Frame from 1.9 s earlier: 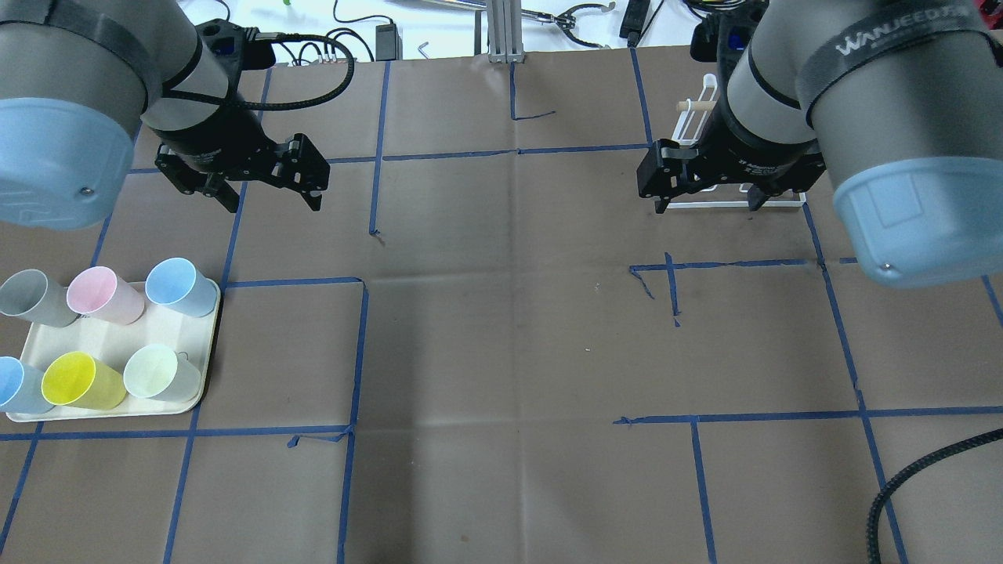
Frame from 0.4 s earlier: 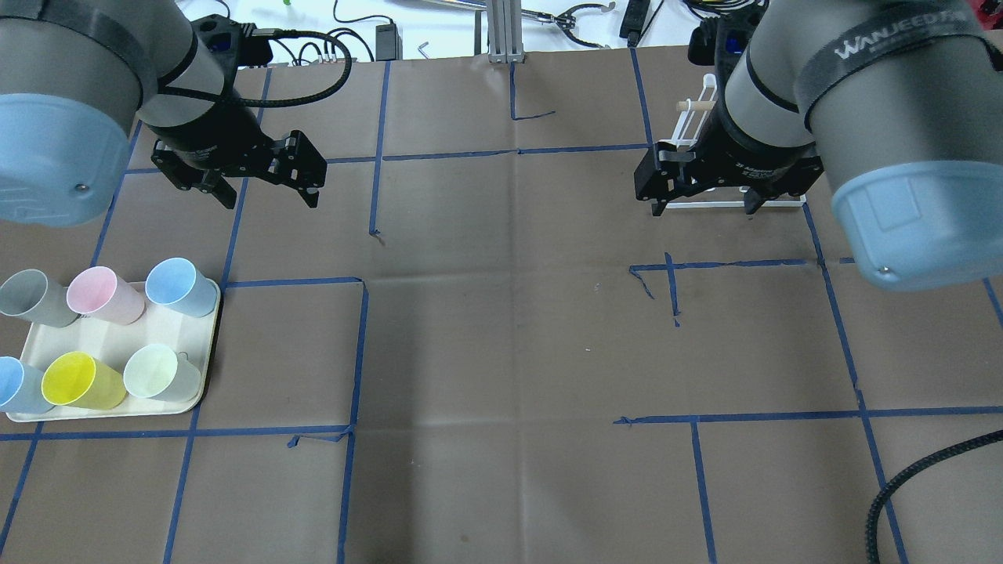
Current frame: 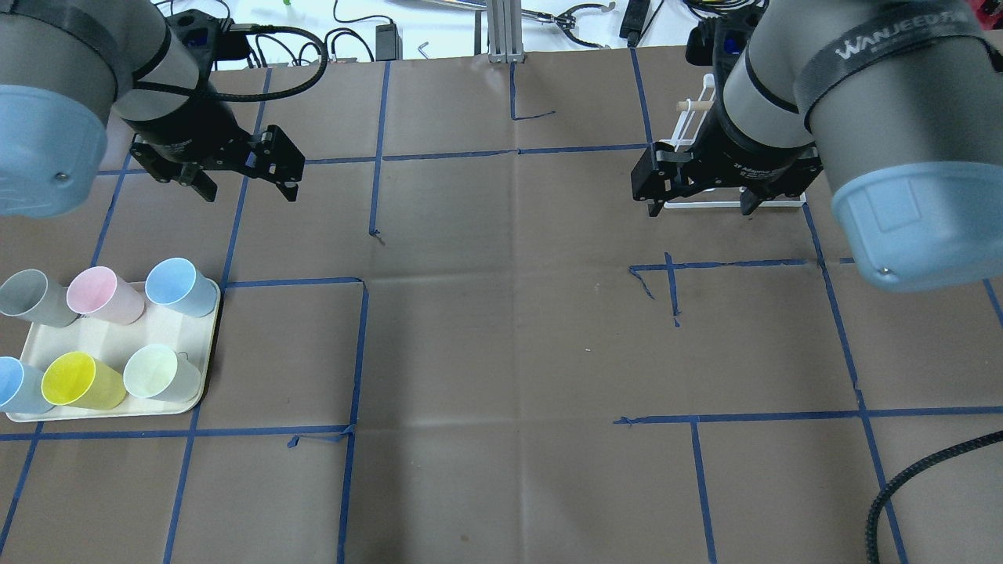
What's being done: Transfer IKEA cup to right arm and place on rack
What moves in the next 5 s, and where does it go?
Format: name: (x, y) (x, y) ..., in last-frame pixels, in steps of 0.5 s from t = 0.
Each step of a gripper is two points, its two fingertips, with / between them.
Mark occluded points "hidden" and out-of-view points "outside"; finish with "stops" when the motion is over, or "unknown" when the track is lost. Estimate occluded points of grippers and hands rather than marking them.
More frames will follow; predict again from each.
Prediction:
light blue cup: (182, 288) (182, 288) (182, 288) (182, 288) (182, 288) (181, 288) (179, 288) (177, 288) (164, 274) (145, 225) (192, 174)
robot's left gripper: (216, 195)/(290, 195) (124, 197)/(197, 193) (94, 205)/(165, 203) (113, 222)/(178, 219) (146, 266)/(206, 263) (159, 292)/(215, 288) (162, 293)/(216, 290) (182, 289)/(202, 288) (182, 267)/(184, 267) (155, 219)/(156, 219) (202, 157)/(203, 157)
robot's right gripper: (654, 209)/(738, 208) (653, 210)/(737, 209) (653, 209)/(737, 208) (653, 208)/(736, 208) (651, 211)/(734, 210) (652, 211)/(735, 211) (637, 205)/(717, 206) (600, 178)/(673, 186) (561, 157)/(627, 174) (548, 128)/(603, 167) (553, 108)/(591, 165)

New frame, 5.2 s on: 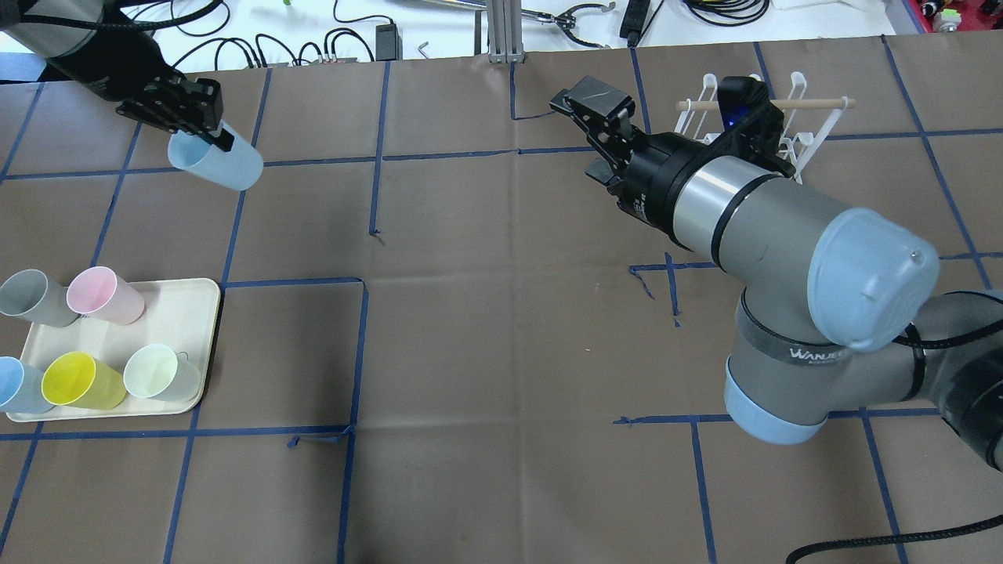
light blue cup: (216, 157) (333, 76) (403, 58) (449, 121) (469, 166) stops
robot's left gripper: (236, 139)/(237, 139) (335, 73)/(336, 73) (400, 58)/(401, 58) (448, 144)/(449, 145) (467, 191)/(468, 192) stops
robot's right gripper: (561, 97)/(588, 163) (570, 127)/(579, 197) (550, 155)/(552, 226) (544, 151)/(540, 226) (531, 134)/(529, 209) (515, 131)/(516, 205) (498, 126)/(501, 199) (485, 115)/(489, 188) (478, 117)/(483, 190) (476, 119)/(481, 190) (472, 128)/(476, 178)

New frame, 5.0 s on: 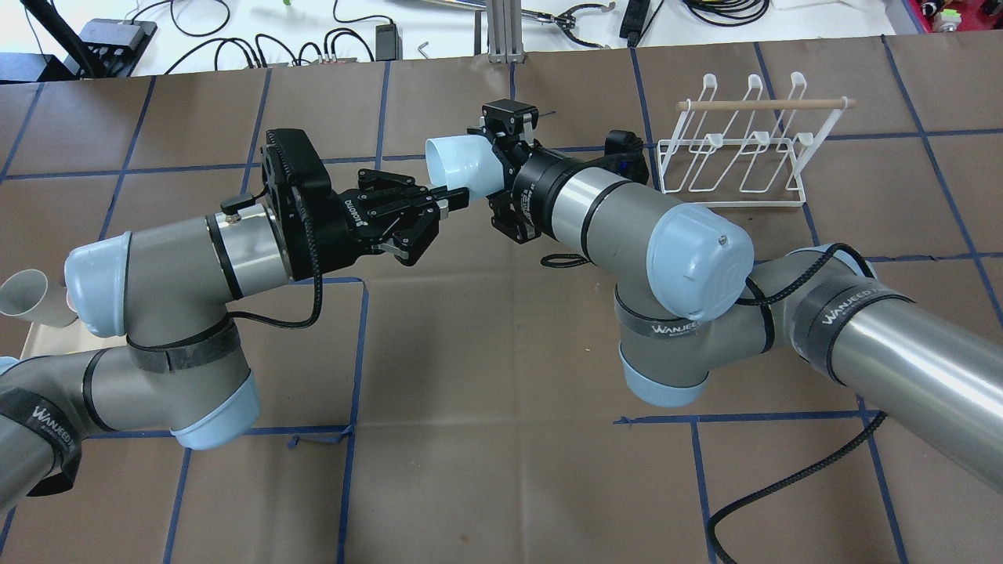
light blue cup: (470, 166) (469, 168) (469, 170) (489, 150) (539, 99) (639, 63) (691, 25) (714, 15) (724, 38) (723, 50) (714, 70)
robot's left gripper: (467, 192)/(468, 193) (455, 178)/(472, 197) (392, 153)/(431, 188) (325, 141)/(367, 158) (282, 169)/(334, 161) (257, 186)/(324, 172) (199, 178)/(280, 166) (171, 200)/(254, 195) (75, 282)/(156, 281) (55, 346)/(130, 346) (105, 365)/(173, 366)
robot's right gripper: (472, 128)/(475, 177) (471, 131)/(474, 177) (470, 132)/(474, 177) (483, 118)/(488, 162) (535, 53)/(553, 89) (628, 19)/(658, 38) outside outside (708, 6)/(745, 3) (704, 18)/(741, 16) (694, 36)/(730, 34)

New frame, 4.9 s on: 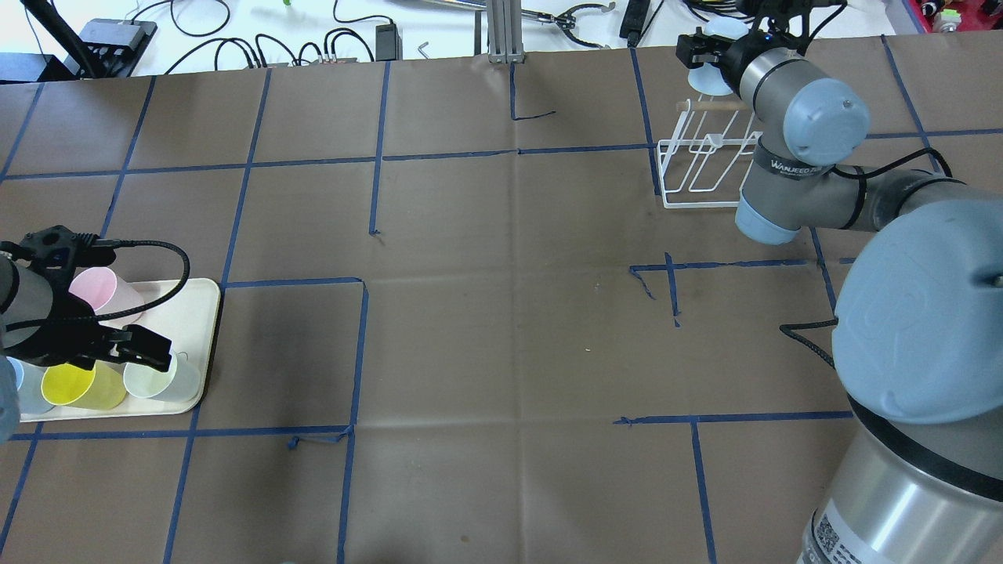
light blue cup: (715, 67) (711, 79) (707, 91) (703, 102) stops
pale whitish-green cup: (161, 373) (161, 373) (161, 373) (161, 373) (157, 372) (149, 330) (155, 250) (236, 141) (319, 47) (359, 26) (399, 77)
robot's left gripper: (94, 362)/(164, 362) (133, 371)/(197, 372) (147, 375)/(207, 375) (150, 374)/(207, 374) (174, 374)/(187, 375) (156, 346)/(157, 346) (153, 259)/(154, 259) (245, 131)/(247, 132) (317, 32)/(318, 32) (351, 32)/(352, 32) (388, 88)/(389, 89)
robot's right gripper: (696, 31)/(732, 29) (688, 42)/(733, 41) (682, 38)/(739, 36) (670, 5)/(732, 1) outside (602, 30)/(670, 47) (566, 71)/(610, 118) (580, 102)/(597, 162) (586, 111)/(590, 175) (588, 115)/(585, 182) (584, 122)/(581, 188)

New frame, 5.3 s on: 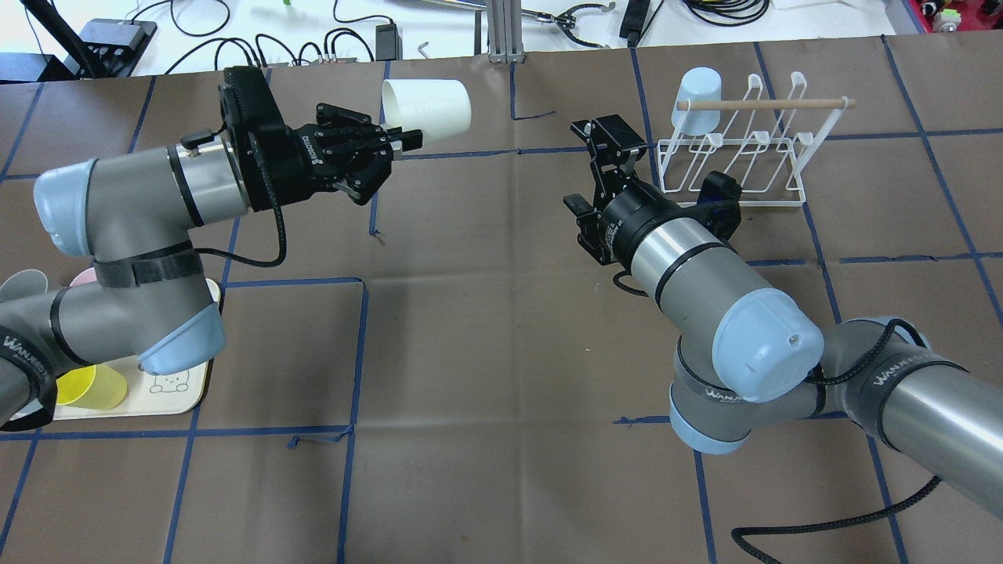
pale whitish-green cup: (426, 111) (451, 133) (467, 146) (467, 146) (467, 146) (467, 146) (466, 146) (465, 146) (465, 144) (499, 99) (592, 49)
robot's left gripper: (424, 136)/(425, 138) (459, 168)/(460, 170) (462, 172)/(463, 173) (462, 172)/(463, 173) (462, 172)/(463, 173) (463, 172)/(463, 173) (462, 171)/(463, 173) (455, 157)/(468, 180) (417, 134)/(450, 189) (347, 112)/(385, 156) (284, 101)/(337, 118)
robot's right gripper: (576, 128)/(568, 195) (545, 145)/(540, 213) (516, 132)/(511, 203) (504, 123)/(499, 195) (486, 106)/(483, 177) (479, 99)/(476, 169) (474, 110)/(473, 161) (473, 109)/(472, 159) (474, 107)/(473, 157) (509, 58)/(510, 109) outside/(613, 45)

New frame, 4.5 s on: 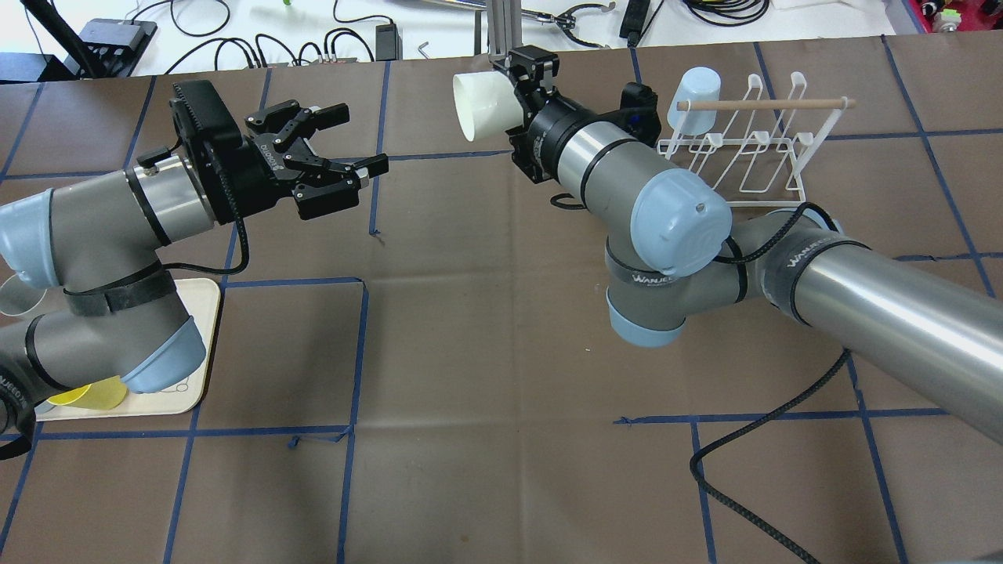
pale whitish-green cup: (492, 103) (586, 50) (675, 38) (764, 26) (789, 34) (801, 46) (802, 62) (796, 75) (794, 83) (791, 97) (790, 100)
robot's left gripper: (350, 112)/(387, 158) (287, 101)/(340, 121) (271, 135)/(333, 133) (238, 190)/(312, 184) (213, 206)/(294, 202) (217, 208)/(297, 201) (224, 211)/(304, 202) stops
robot's right gripper: (503, 64)/(504, 114) (594, 2)/(606, 48) outside/(737, 12) outside outside (804, 13)/(850, 15) (799, 24)/(843, 26) (791, 41)/(835, 43) (784, 32)/(847, 35) (791, 18)/(855, 21) (787, 9)/(855, 12)

